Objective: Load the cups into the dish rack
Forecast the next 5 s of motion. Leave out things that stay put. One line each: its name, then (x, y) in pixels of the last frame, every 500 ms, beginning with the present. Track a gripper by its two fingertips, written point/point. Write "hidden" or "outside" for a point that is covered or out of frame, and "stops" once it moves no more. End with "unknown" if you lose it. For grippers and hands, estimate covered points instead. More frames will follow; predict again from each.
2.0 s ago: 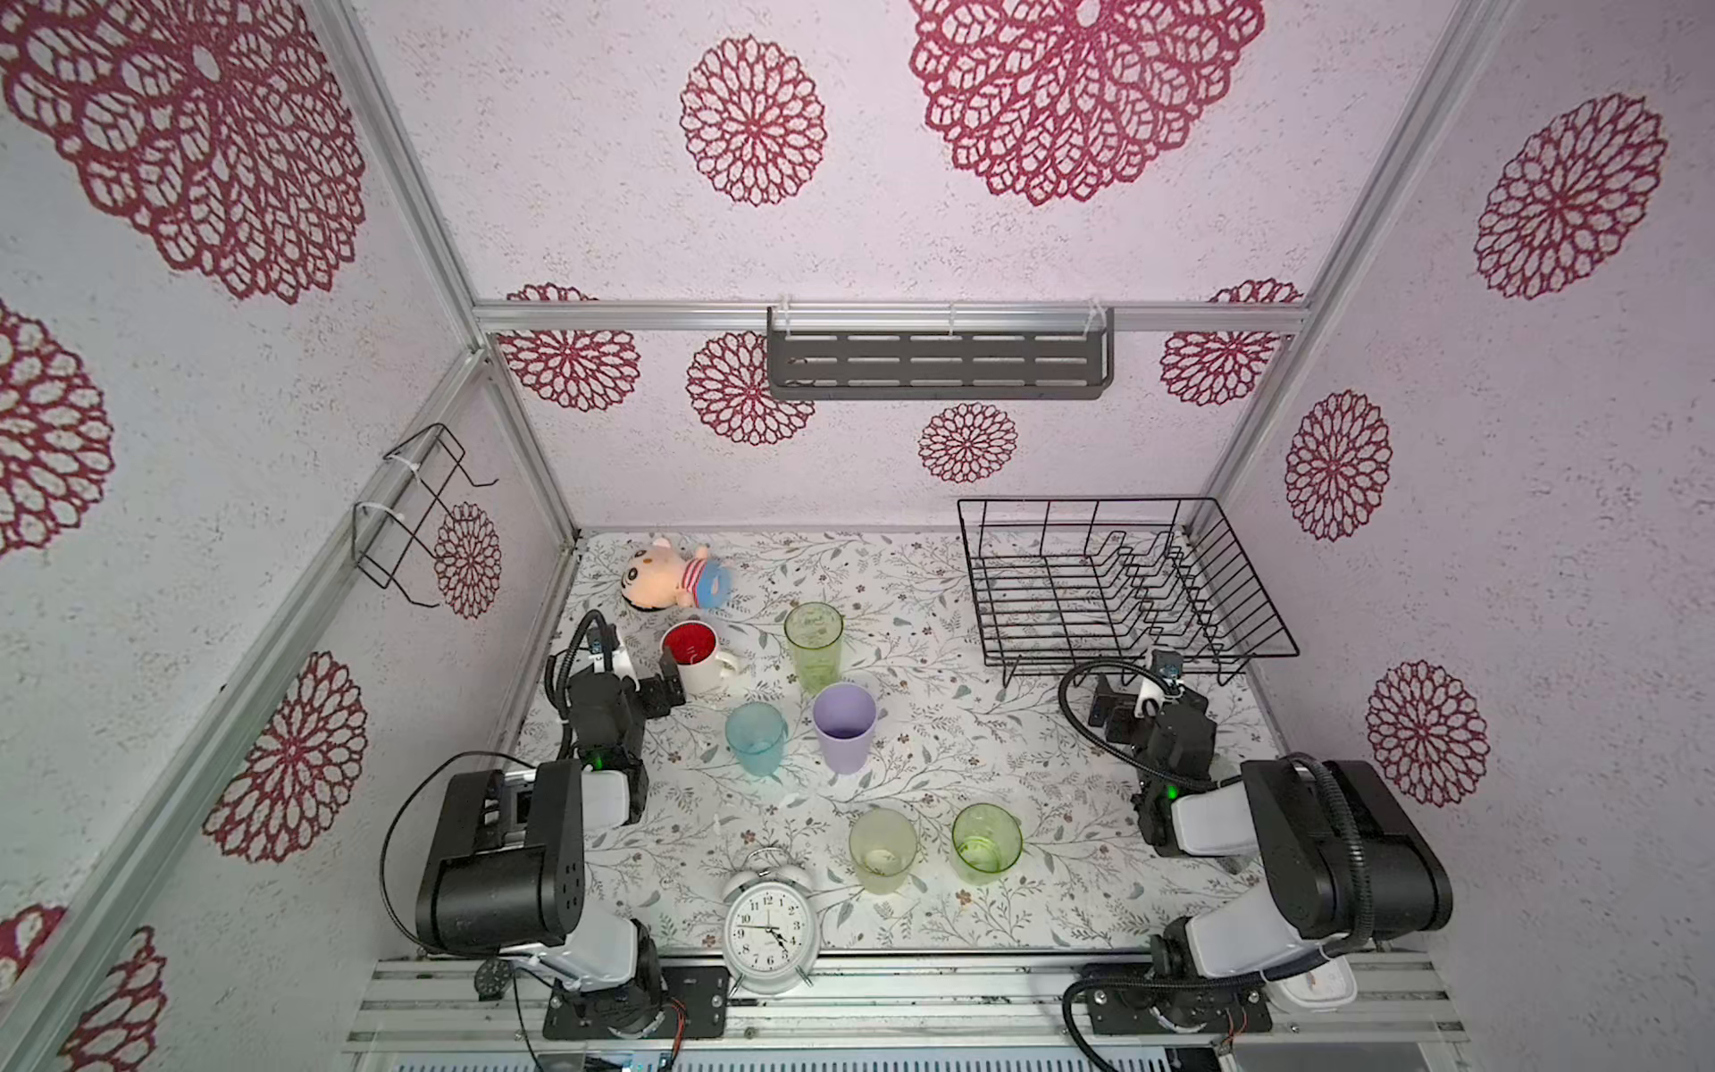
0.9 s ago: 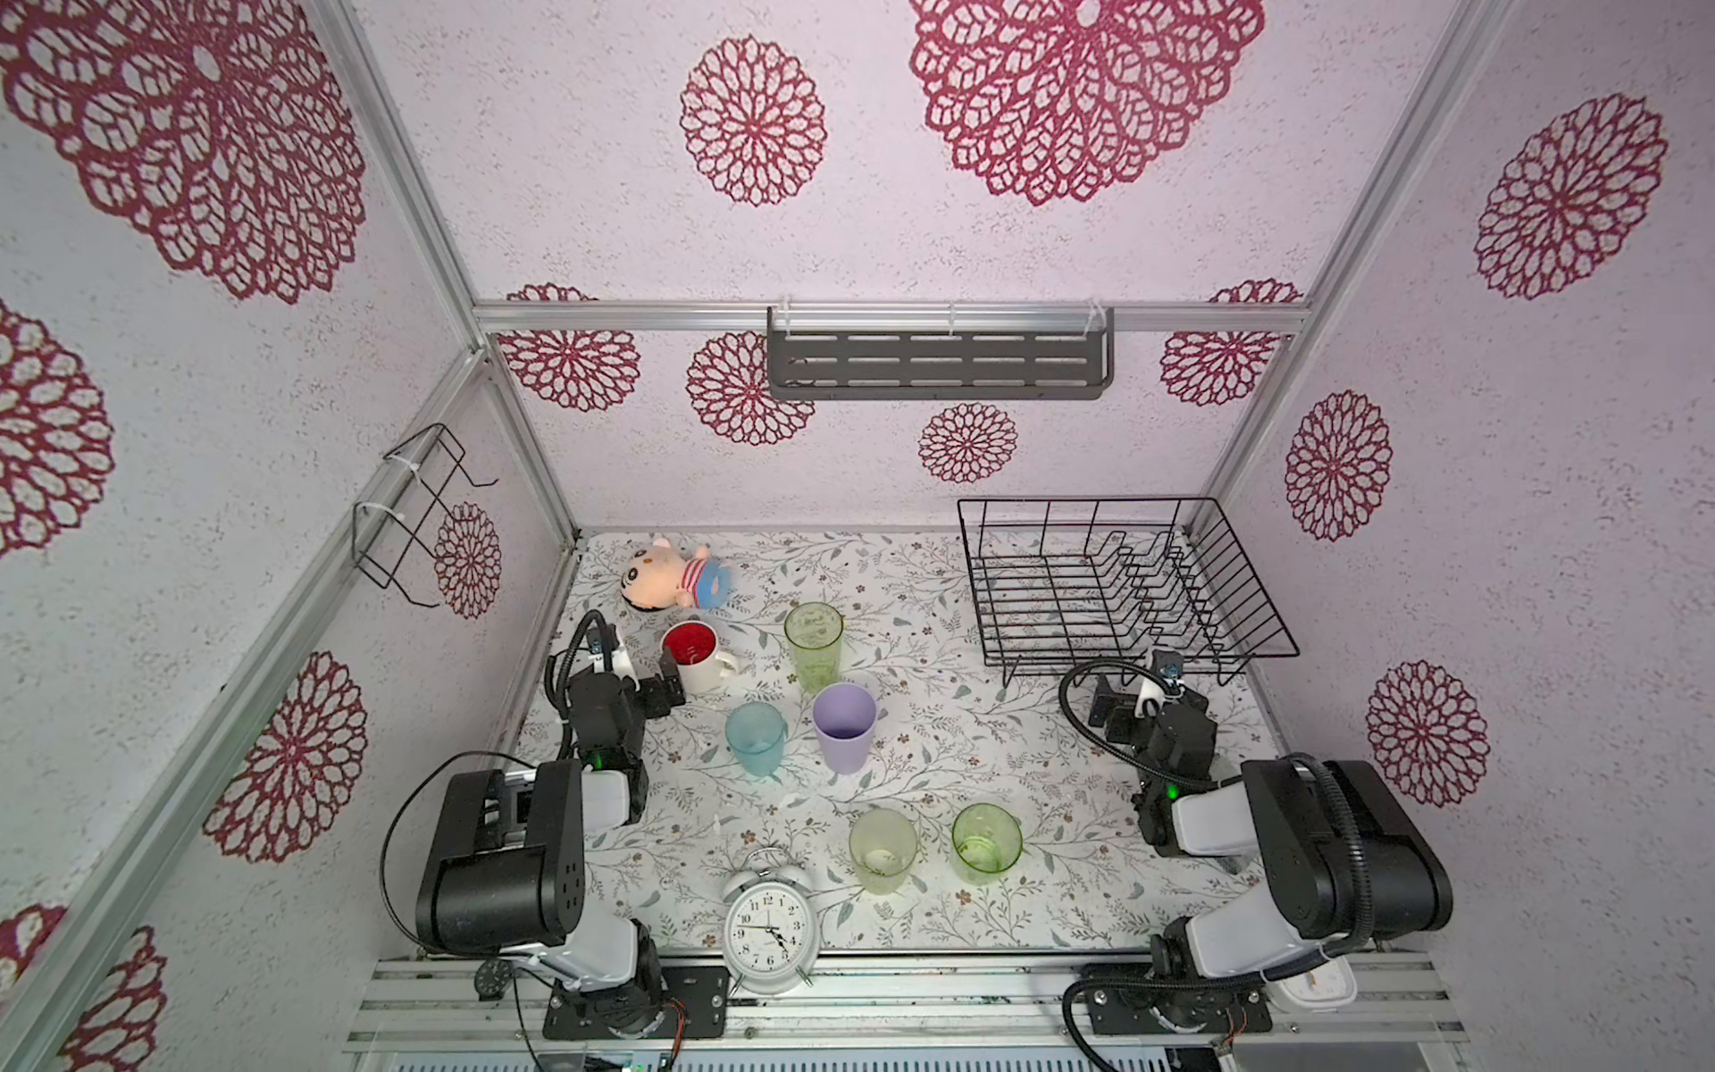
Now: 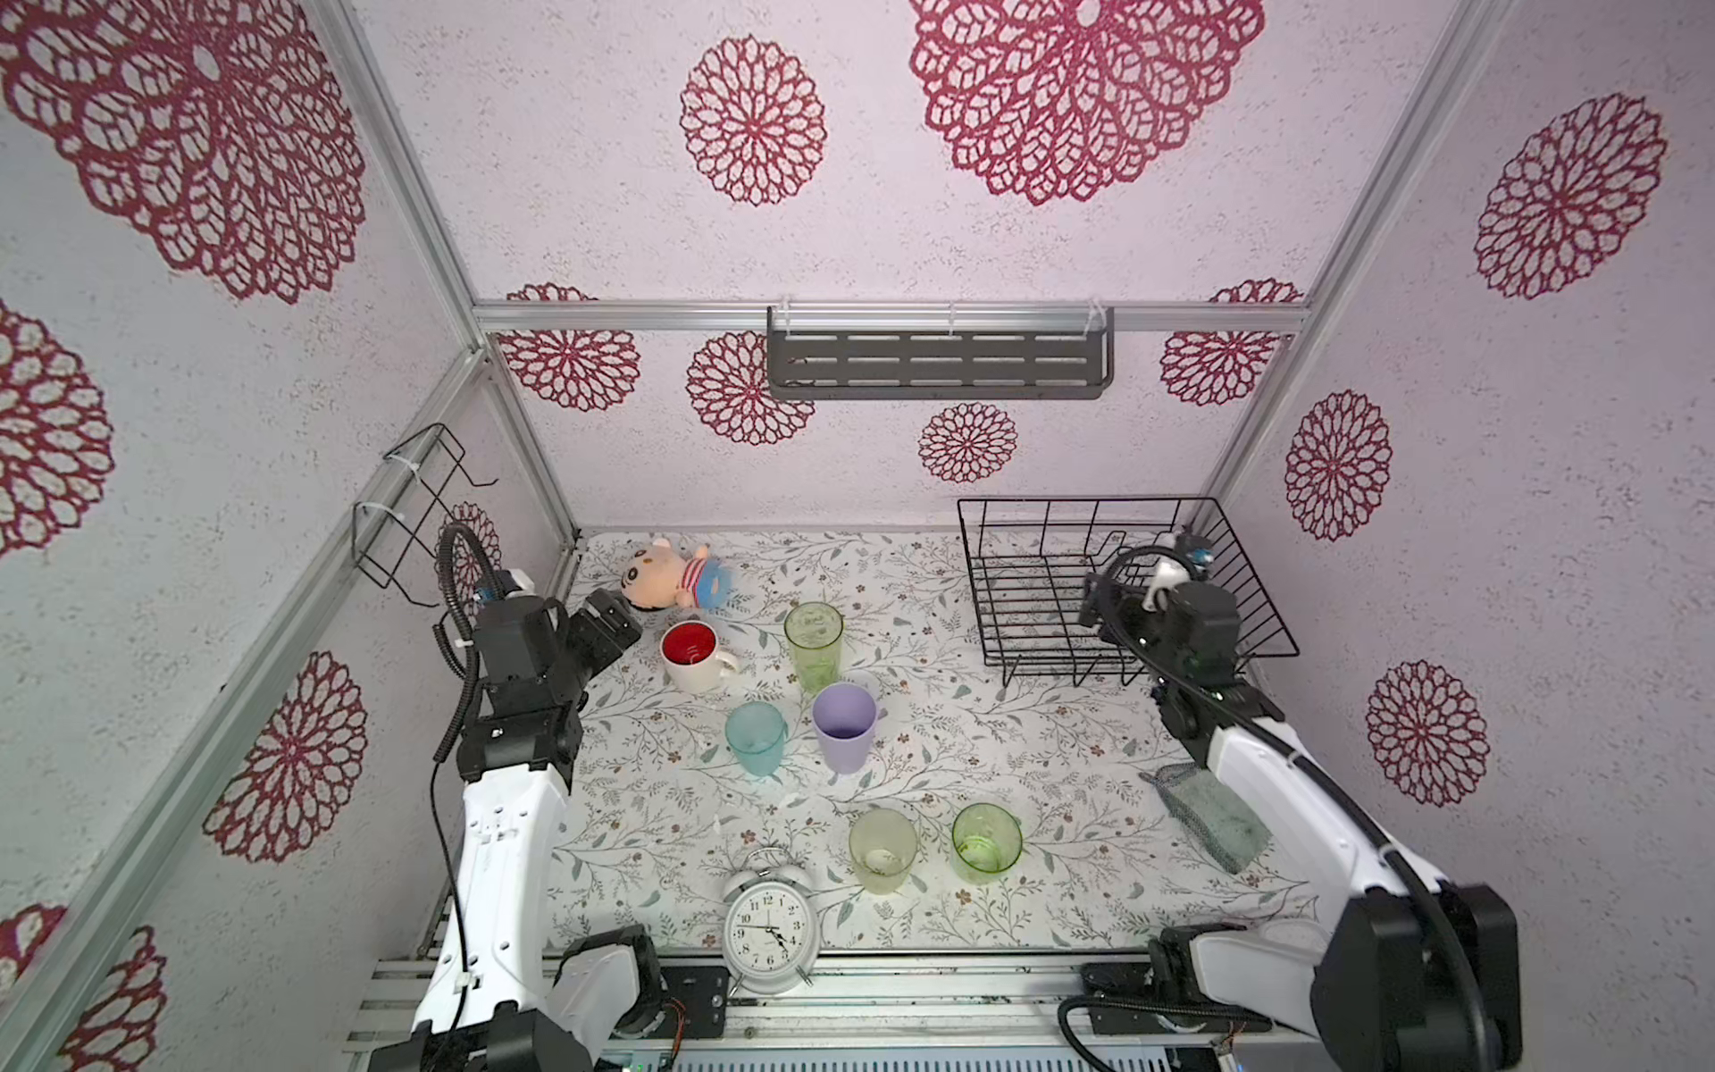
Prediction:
black wire dish rack: (1120, 587) (1120, 587) (1117, 588) (1079, 598) (1069, 600) (1069, 600) (1068, 600) (1050, 601) (1005, 608) stops
robot's left gripper: (565, 642)/(622, 597) (632, 691)/(693, 658) (633, 705)/(695, 672) (637, 705)/(699, 673) (643, 710)/(707, 679) (641, 711)/(706, 681) (637, 715)/(704, 686) (630, 715)/(698, 687) (671, 693)/(736, 667) (708, 669)/(770, 643) (741, 646)/(802, 624)
robot's right gripper: (1084, 579)/(1146, 595) (957, 604)/(1003, 605) (963, 620)/(977, 619) (908, 630)/(931, 627) (963, 614)/(1010, 612) (1088, 607)/(1140, 615) (1071, 634)/(1105, 635) (1053, 648)/(1079, 646) (1015, 656)/(1039, 653) (1011, 651)/(1040, 644) (1016, 606)/(1057, 602)

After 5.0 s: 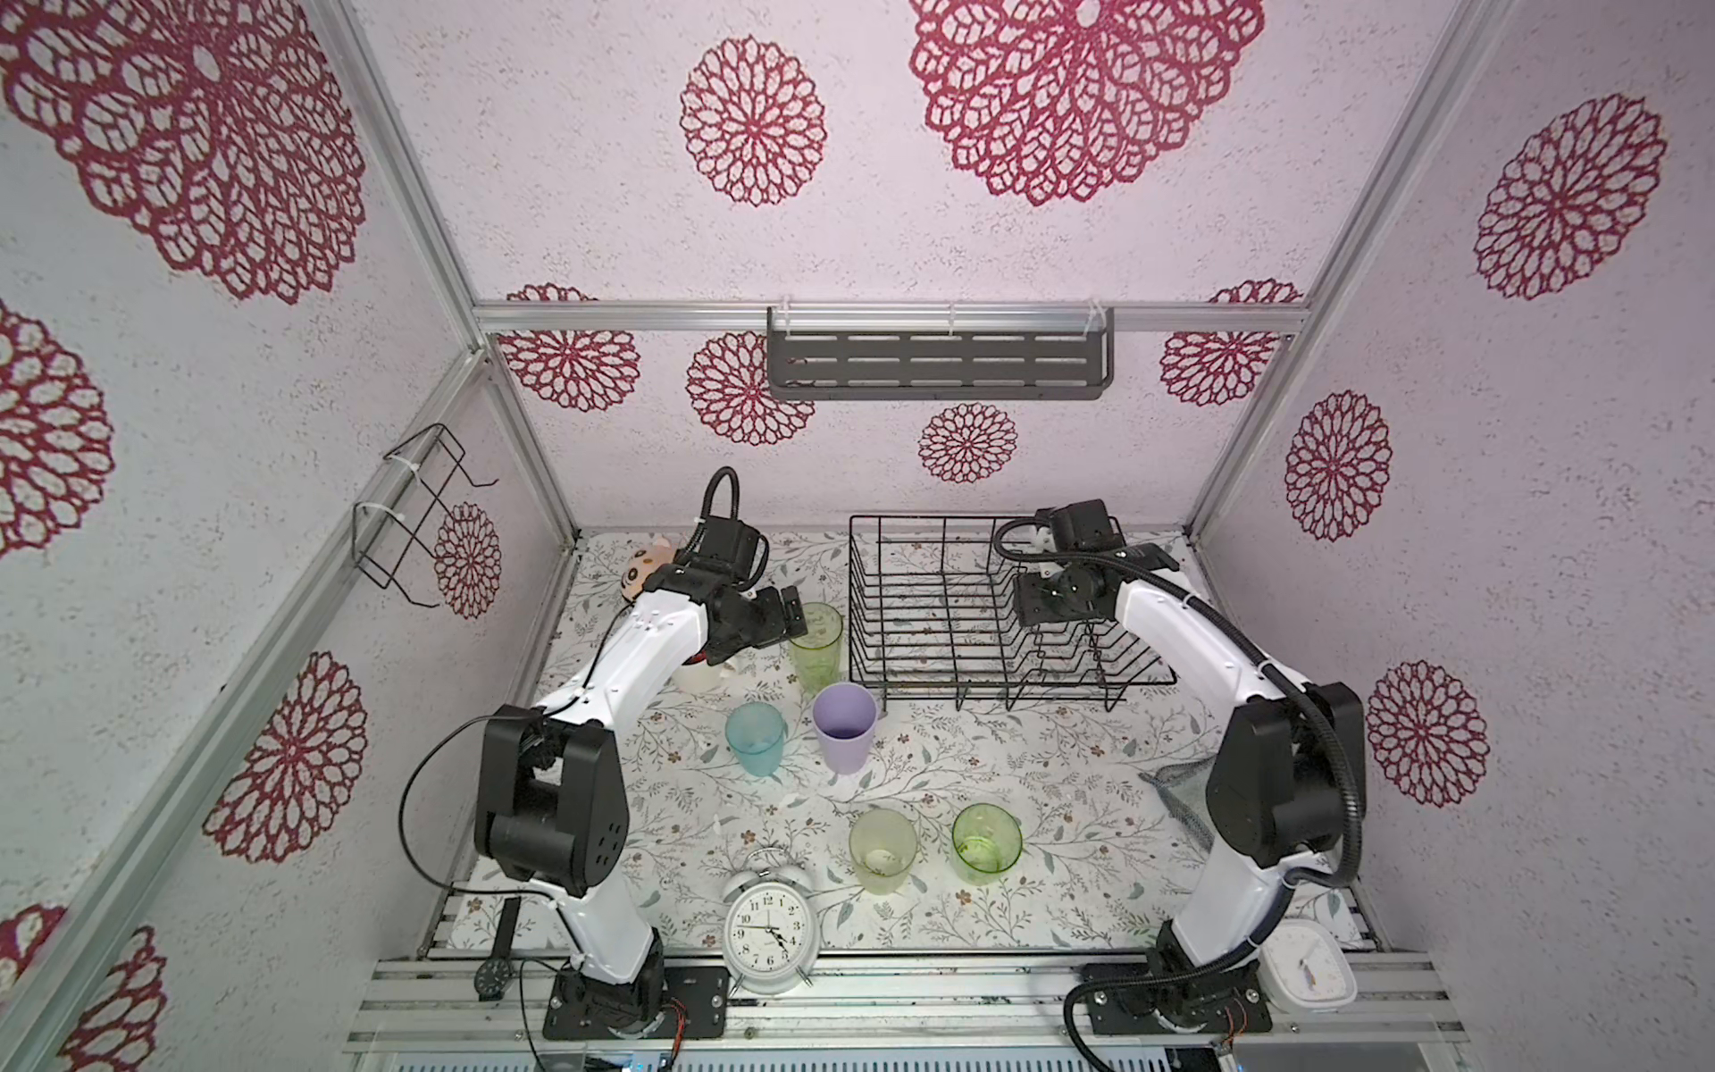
tall green cup: (812, 643) (804, 646) (816, 592) (844, 572) (865, 572) (862, 575) (861, 580) (890, 582) (922, 584) (955, 568) (967, 569)
robot's left gripper: (740, 646)/(802, 624) (773, 648)/(781, 646) (764, 606)/(769, 604) (826, 593)/(829, 590) (832, 585)/(835, 583) (834, 590)/(837, 587) (829, 593)/(839, 581) (785, 610)/(808, 585) (752, 654)/(785, 629) (716, 722)/(760, 698) (690, 754)/(743, 728)
robot's right gripper: (1016, 606)/(1057, 602) (1013, 601)/(1054, 600) (950, 586)/(987, 590) (918, 549)/(904, 572) (896, 553)/(871, 583) (885, 552)/(863, 578) (882, 553)/(864, 576) (902, 549)/(896, 574) (926, 556)/(957, 569) (950, 550)/(993, 550) (954, 548)/(997, 542)

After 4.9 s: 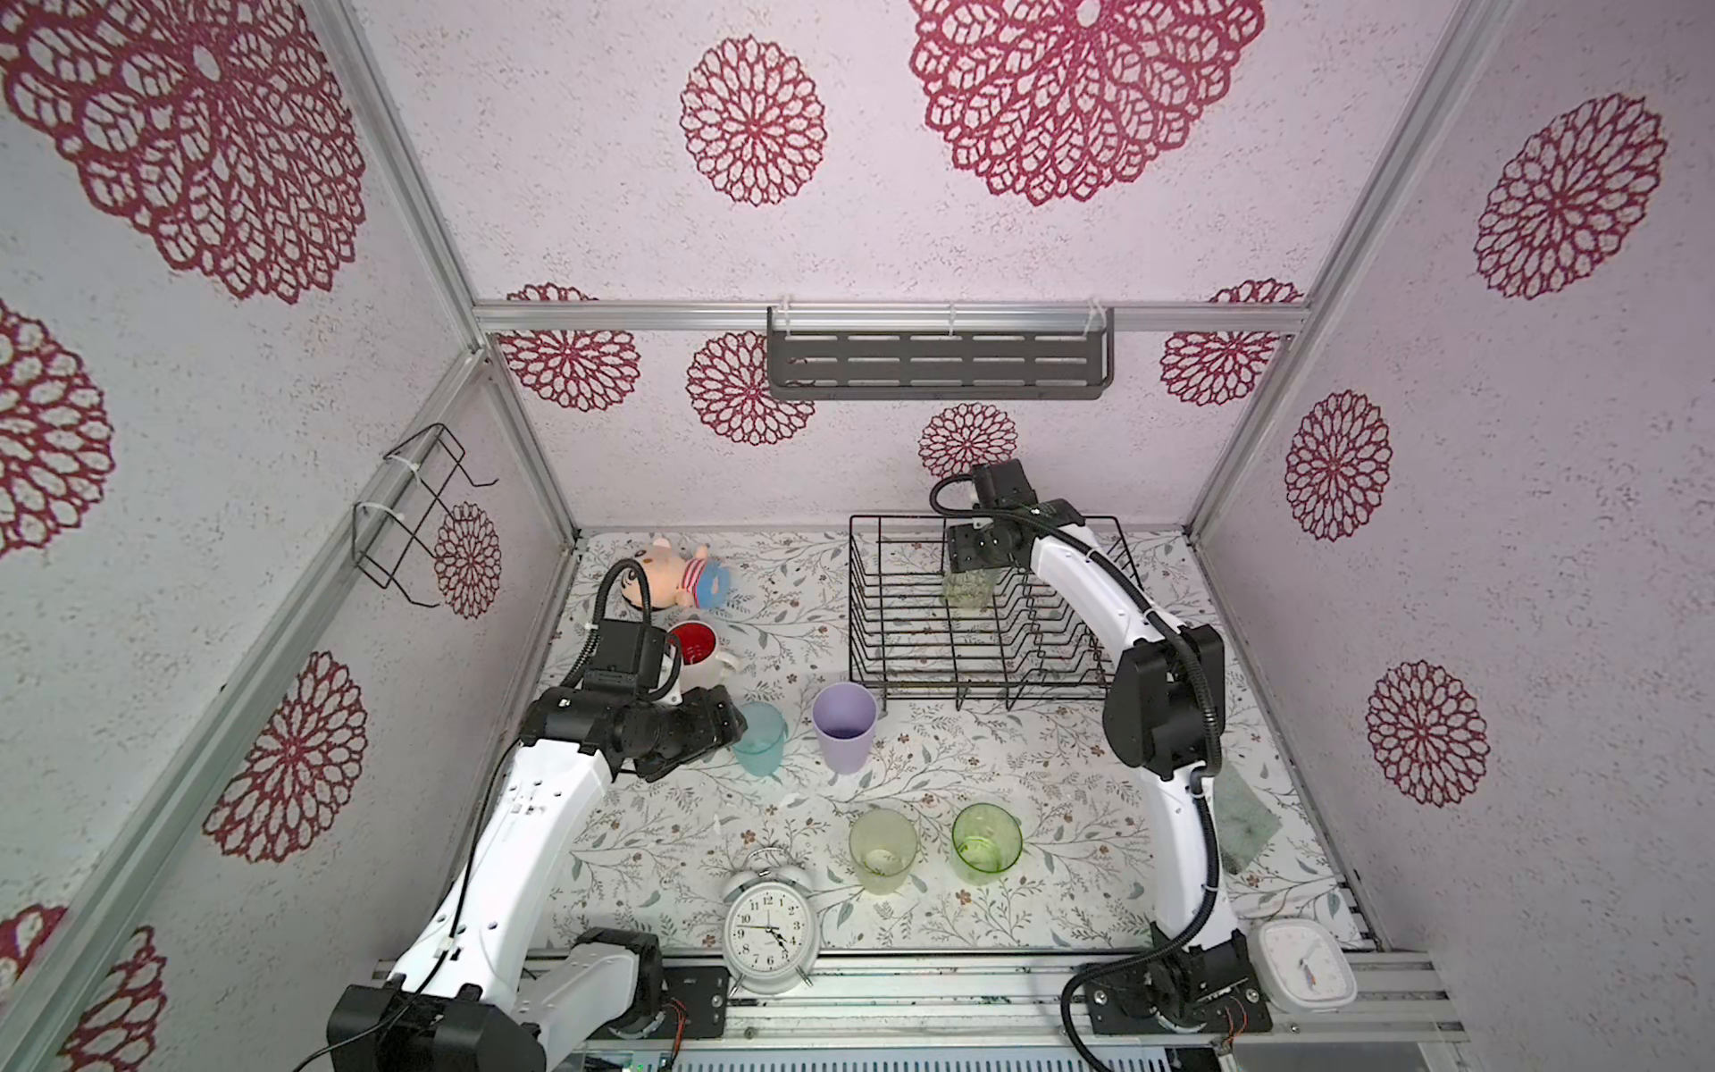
blue cup: (756, 737) (756, 737) (756, 737) (756, 737) (756, 737) (756, 737) (765, 711) (794, 650) (825, 617) (833, 602) (836, 605)
robot's left gripper: (692, 751)/(745, 725) (688, 762)/(741, 736) (688, 769)/(742, 743) (689, 769)/(744, 740) (698, 775)/(755, 747) (715, 758)/(753, 738) (724, 745)/(728, 743) (767, 660)/(770, 658) (807, 625)/(809, 623) stops
robot's right gripper: (954, 552)/(998, 547) (951, 555)/(993, 548) (947, 558)/(999, 547) (954, 552)/(1014, 543) (992, 579)/(1059, 577) (991, 567)/(1052, 569) (978, 574)/(1030, 575) (882, 586)/(919, 582) (864, 593)/(874, 599) (829, 615)/(822, 621) (833, 606)/(821, 613)

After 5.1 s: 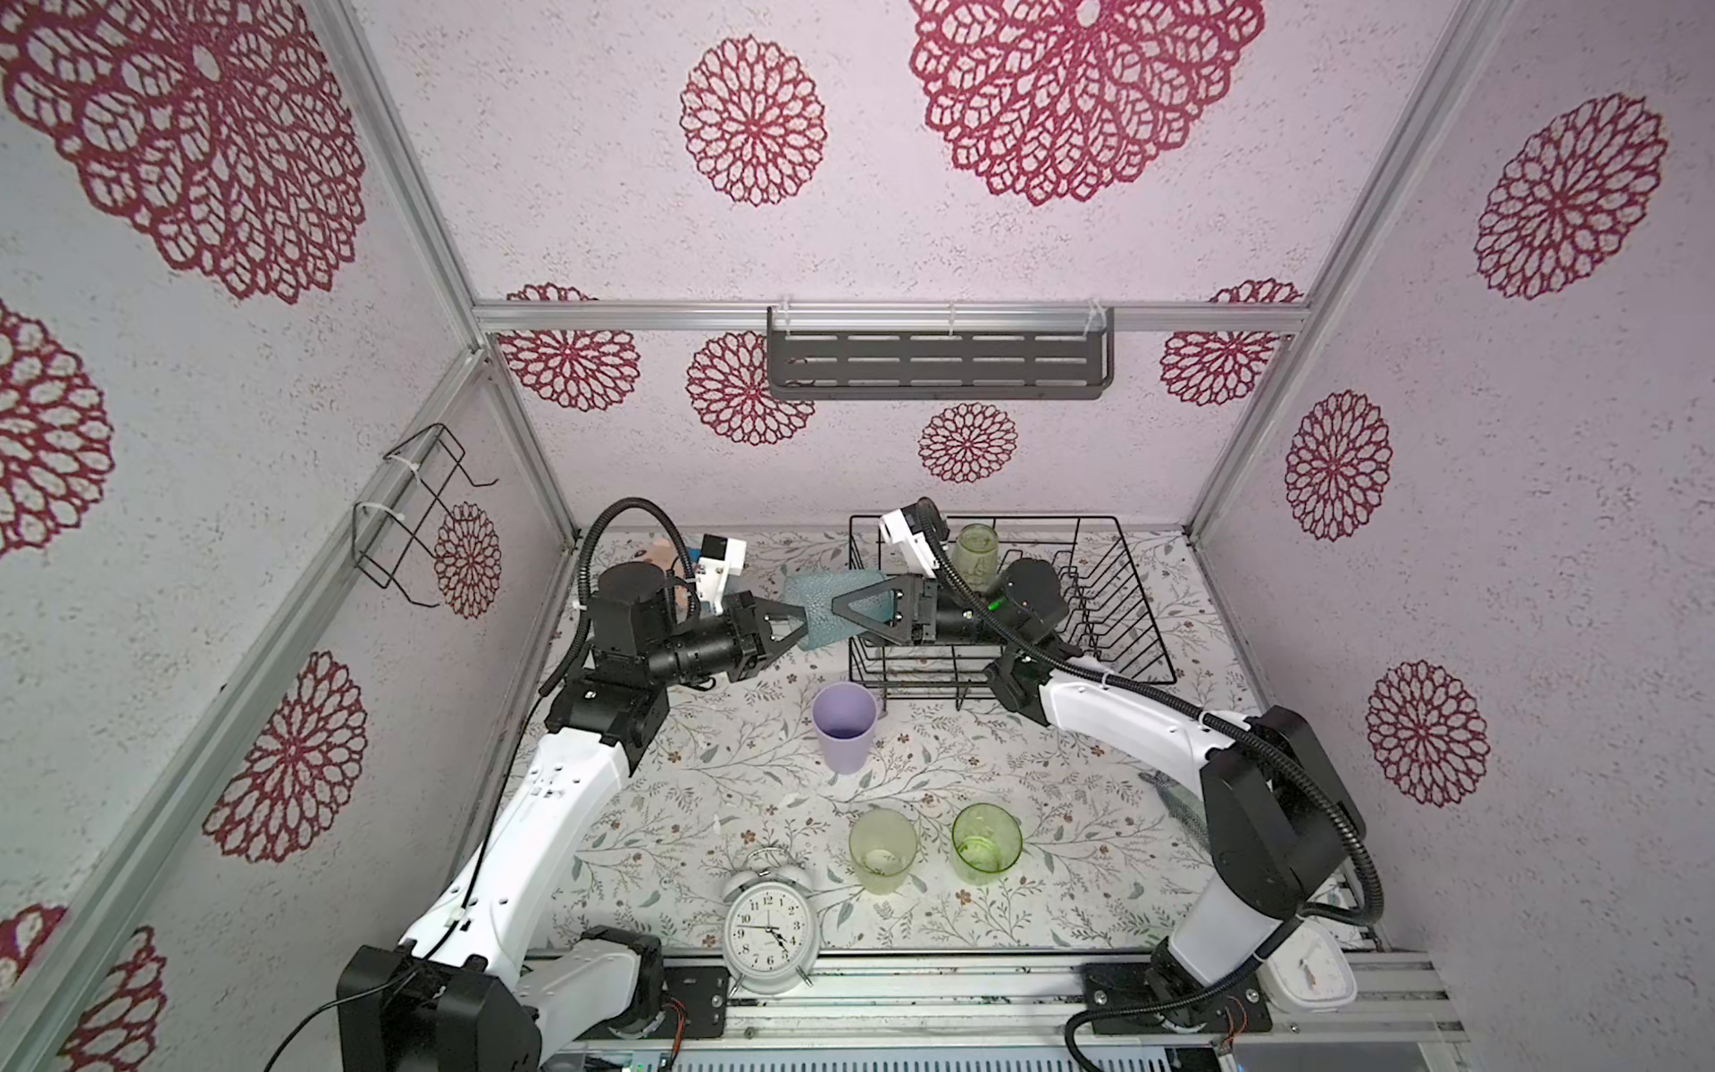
blue cup: (836, 606) (838, 620) (839, 614) (836, 608) (834, 604) (833, 605) (855, 597) (897, 563) (900, 571) stops
robot's left gripper: (818, 619)/(819, 616) (818, 622)/(821, 617) (816, 624)/(818, 622) (814, 619)/(815, 616) (813, 619)/(815, 616) (802, 630)/(812, 615) (777, 648)/(790, 628) (761, 689)/(782, 666) (753, 709)/(778, 684) stops
robot's right gripper: (834, 604)/(822, 611) (834, 597)/(824, 605) (837, 579)/(826, 593) (832, 589)/(819, 607) (824, 593)/(812, 611) (820, 594)/(813, 612) (839, 591)/(858, 607) (882, 554)/(923, 556) (884, 572)/(927, 564) (880, 588)/(921, 577) (879, 588)/(926, 575)

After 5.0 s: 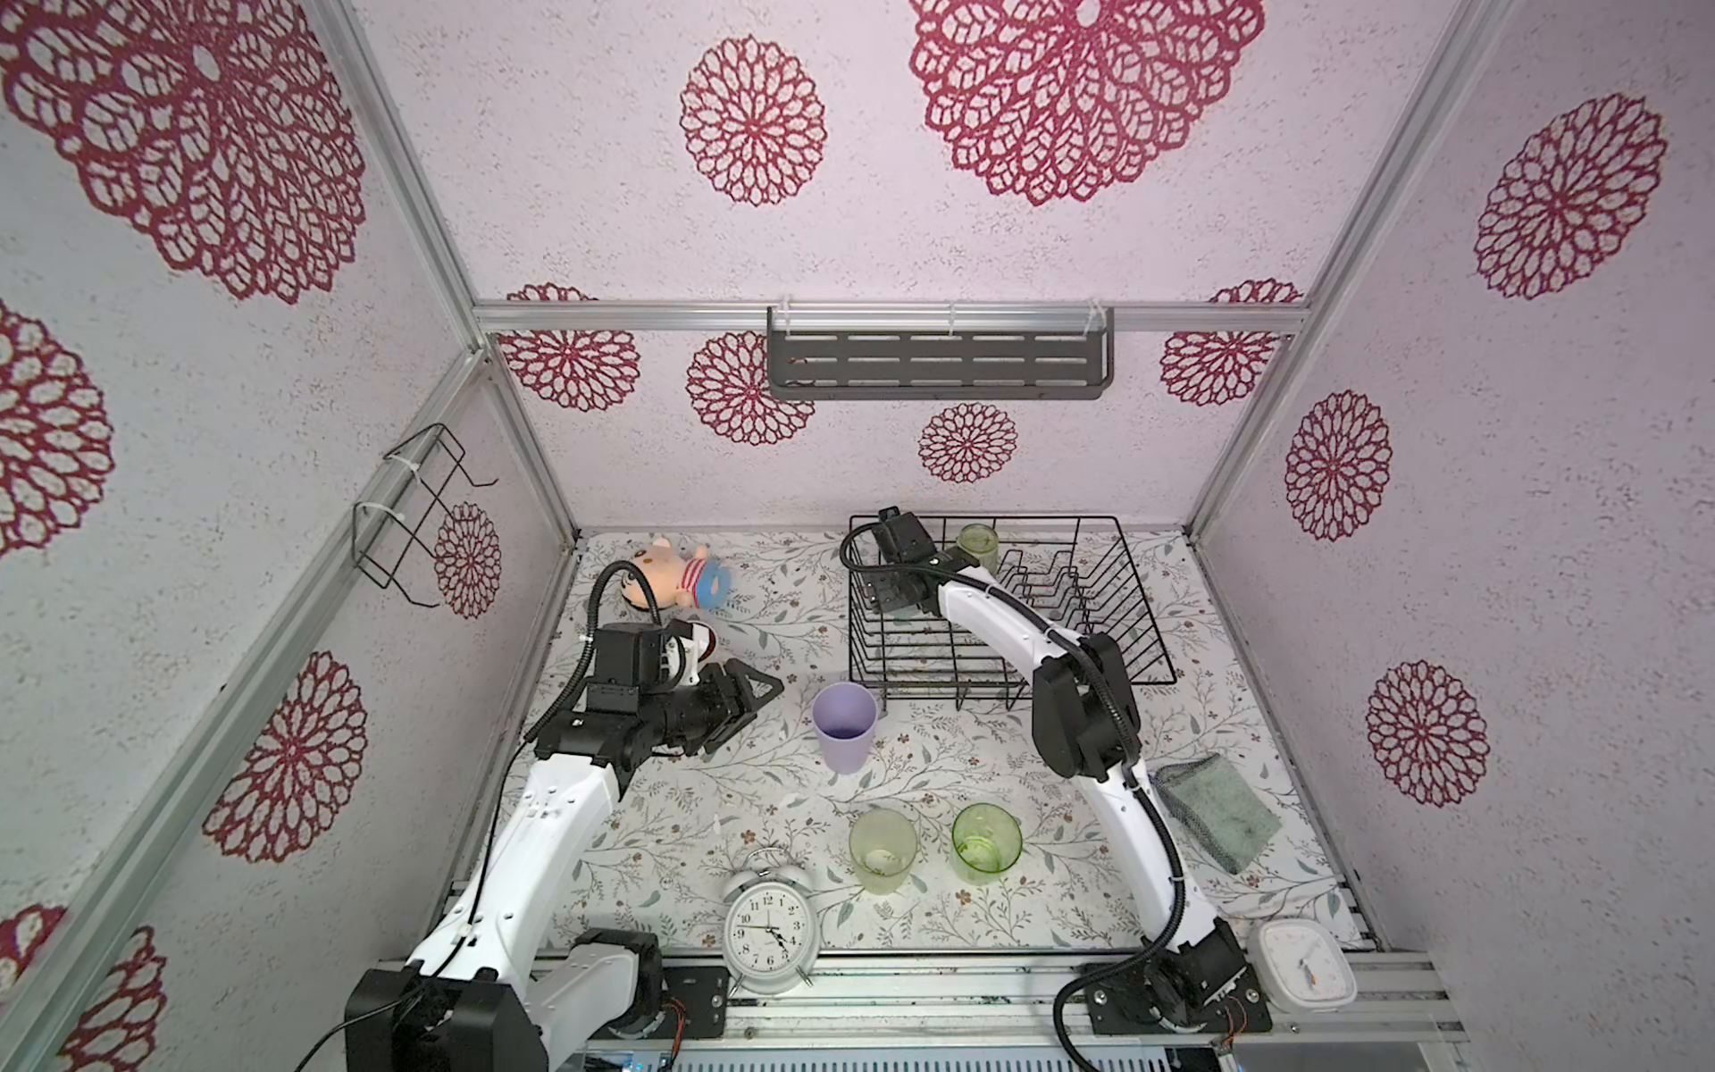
black wire dish rack: (1005, 608) (1005, 608) (1005, 608) (1005, 608) (1005, 608) (1005, 608) (1005, 608) (996, 609) (974, 610) (926, 617) (916, 619)
tall green cup: (970, 571) (970, 571) (970, 571) (970, 571) (970, 571) (970, 571) (970, 571) (963, 571) (947, 573) (906, 577) (892, 579)
blue cup: (898, 579) (901, 582) (903, 582) (903, 582) (903, 582) (903, 582) (903, 582) (896, 582) (878, 582) (836, 588) (820, 595)
purple cup: (844, 726) (844, 726) (844, 726) (844, 726) (844, 726) (844, 726) (835, 727) (811, 725) (773, 716) (699, 708) (723, 693)
robot's left gripper: (755, 712)/(781, 686) (753, 714)/(784, 683) (766, 725)/(805, 698) (785, 721)/(829, 697) (776, 727)/(824, 704) (789, 725)/(835, 706) (786, 733)/(813, 724) (787, 739)/(798, 736) (764, 735)/(769, 734) (660, 720)/(666, 717) (684, 715)/(689, 713)
robot's right gripper: (879, 588)/(926, 575) (874, 586)/(927, 571) (899, 553)/(953, 542) (1036, 618)/(1083, 621) (1011, 634)/(1059, 635) (1010, 636)/(1053, 636) (1004, 634)/(1042, 634) (1001, 638)/(1036, 637) (990, 643)/(1020, 641) (937, 658)/(964, 652) (922, 663)/(956, 653)

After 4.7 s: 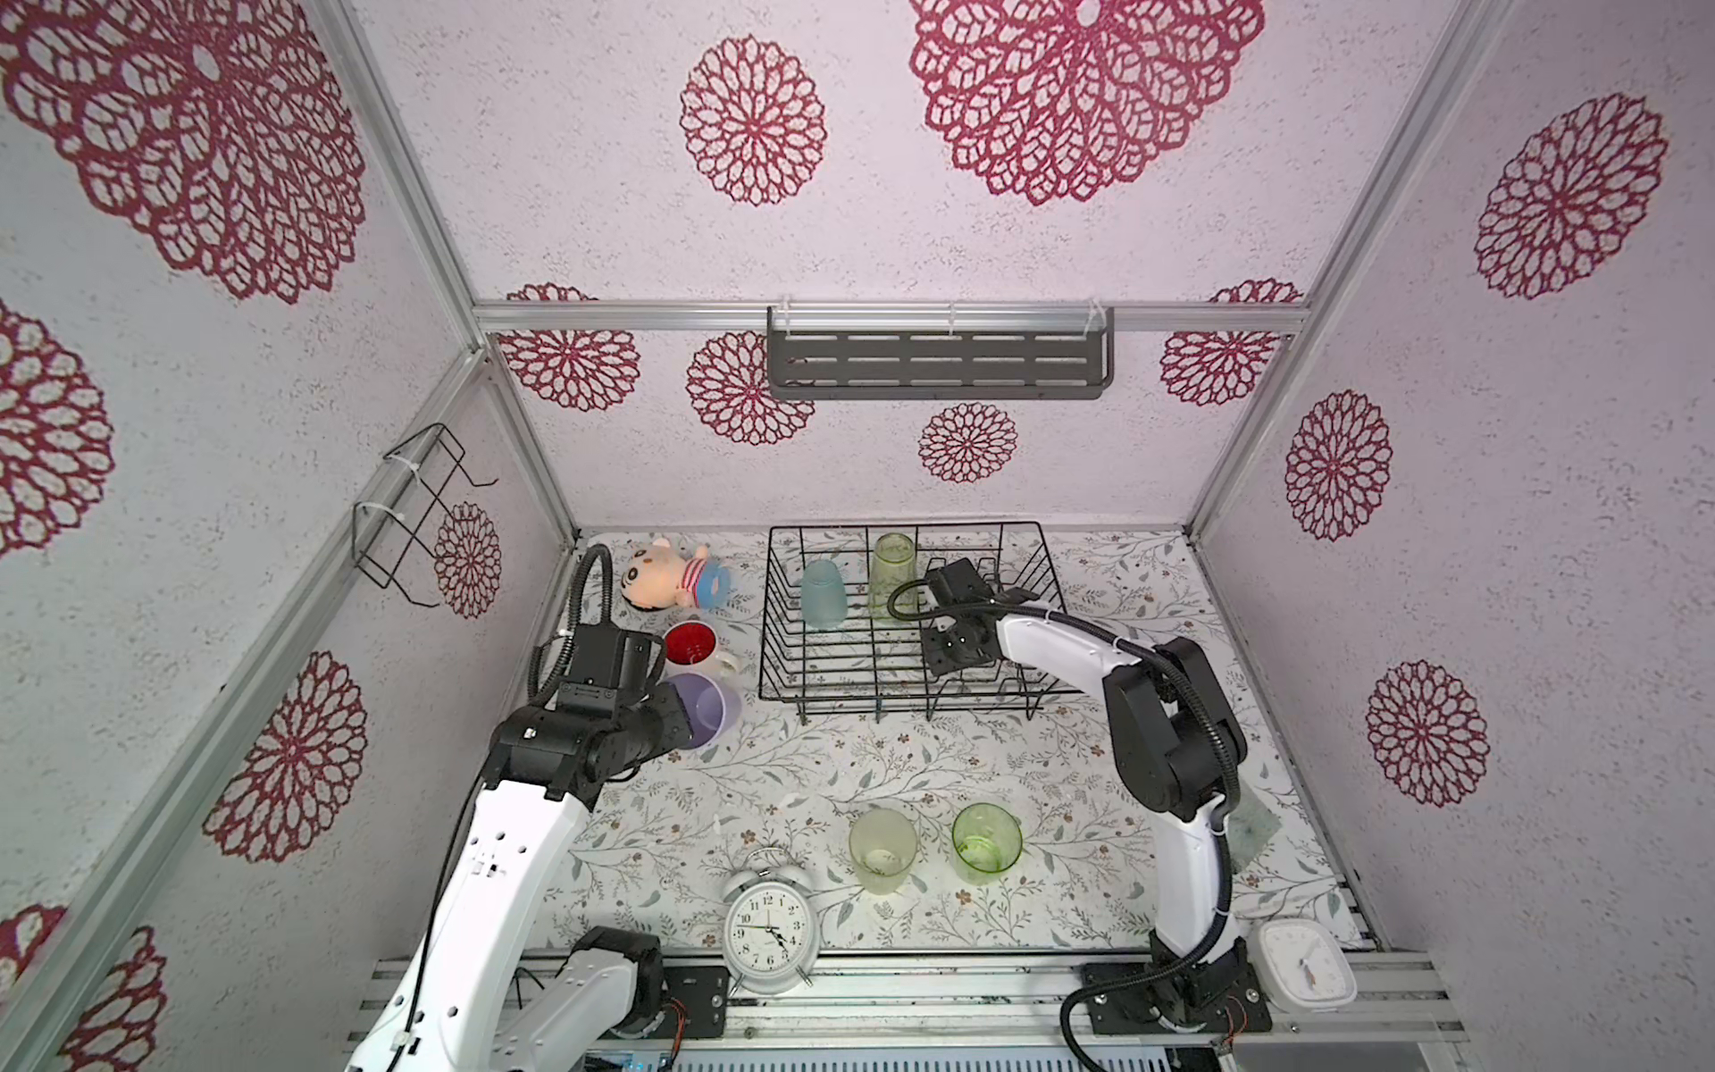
purple cup: (699, 710) (740, 681) (787, 644) (817, 634) (843, 653) (867, 670) (871, 651) (867, 621) (892, 653) stops
robot's left gripper: (662, 723)/(667, 721) (703, 699)/(708, 697) (761, 648)/(764, 646) (789, 648)/(791, 646) (804, 672)/(806, 670) (841, 684)/(843, 682) (841, 688)/(852, 672) (748, 688)/(772, 658) (737, 710)/(765, 678) stops
robot's right gripper: (929, 660)/(956, 653) (920, 659)/(960, 645) (921, 610)/(970, 596) (879, 631)/(896, 591) (886, 695)/(895, 621) (883, 707)/(877, 641) (881, 699)/(873, 644) (877, 639)/(895, 607) (901, 662)/(936, 641) (888, 671)/(925, 646) (889, 672)/(929, 644)

